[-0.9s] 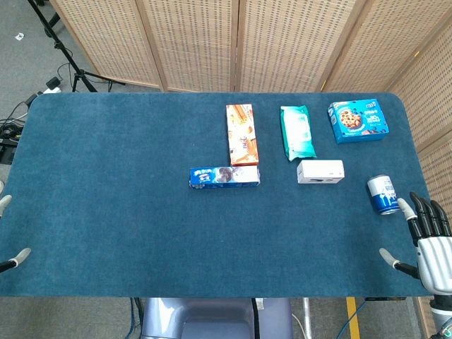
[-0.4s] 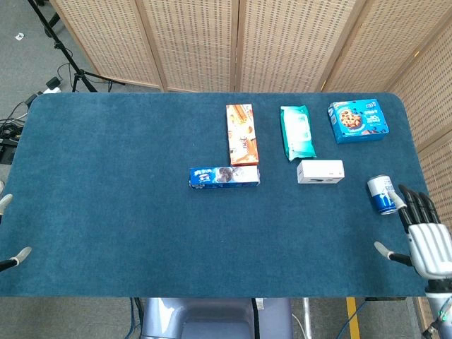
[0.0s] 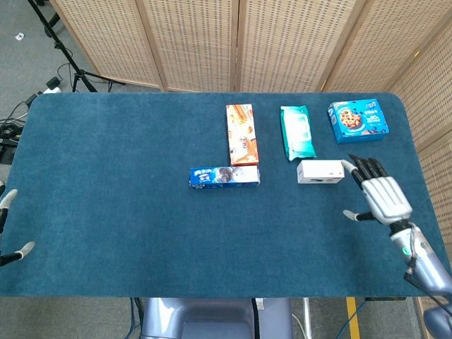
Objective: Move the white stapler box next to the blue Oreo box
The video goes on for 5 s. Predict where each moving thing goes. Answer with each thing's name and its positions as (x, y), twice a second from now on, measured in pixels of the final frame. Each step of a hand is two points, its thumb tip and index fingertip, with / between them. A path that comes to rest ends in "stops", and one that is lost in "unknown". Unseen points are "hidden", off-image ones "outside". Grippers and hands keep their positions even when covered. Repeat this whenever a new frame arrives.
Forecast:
white stapler box: (321, 172) (321, 172) (320, 178) (311, 189) (312, 221) (308, 228) (306, 226) (306, 225) (308, 225) (296, 223) (282, 213)
left robot hand: (32, 244)/(16, 191) (33, 237)/(17, 185) (35, 234)/(20, 183) (37, 237)/(22, 185) (36, 241)/(21, 188) stops
right robot hand: (345, 212)/(343, 162) (327, 193)/(322, 151) (322, 189)/(321, 161) (314, 201)/(312, 172) (316, 234)/(310, 204) (312, 240)/(304, 211) (303, 243)/(286, 207) (296, 244)/(275, 211) (295, 242)/(275, 217) (283, 237)/(270, 211) (278, 223)/(275, 196)

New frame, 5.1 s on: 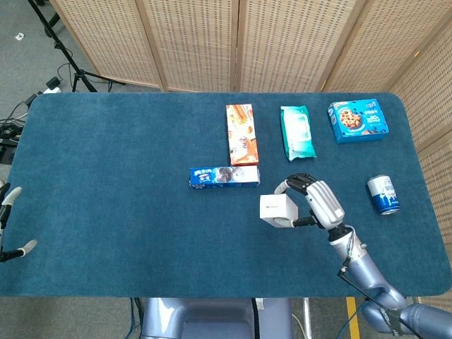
white stapler box: (279, 210) (274, 208) (277, 209) (283, 213) (284, 214) (284, 214) (283, 213) (271, 210) (261, 207) (262, 211) (262, 216)
right robot hand: (277, 220)/(276, 193) (272, 215)/(276, 191) (276, 218)/(281, 187) (283, 225)/(287, 179) (280, 231)/(272, 182) (281, 230)/(269, 186) (283, 226)/(271, 192) (272, 223)/(266, 193) (265, 219)/(264, 191) (267, 222)/(266, 196) (280, 230)/(279, 199)

